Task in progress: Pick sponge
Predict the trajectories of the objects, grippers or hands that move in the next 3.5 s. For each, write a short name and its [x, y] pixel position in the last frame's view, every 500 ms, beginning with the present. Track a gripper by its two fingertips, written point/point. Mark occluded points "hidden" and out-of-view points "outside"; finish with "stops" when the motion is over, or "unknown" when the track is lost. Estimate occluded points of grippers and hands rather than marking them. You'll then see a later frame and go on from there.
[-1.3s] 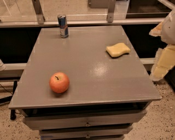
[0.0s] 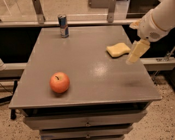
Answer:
yellow sponge: [118, 50] [118, 50] [118, 50] [118, 50] [118, 50] [117, 50] [117, 45] [117, 39]
robot gripper: [129, 63]/[130, 26] [121, 61]/[126, 29] [116, 60]/[123, 32] [114, 60]/[122, 36] [115, 58]/[120, 40] [114, 56]/[117, 44] [114, 51]/[116, 41] [115, 43]/[115, 35]

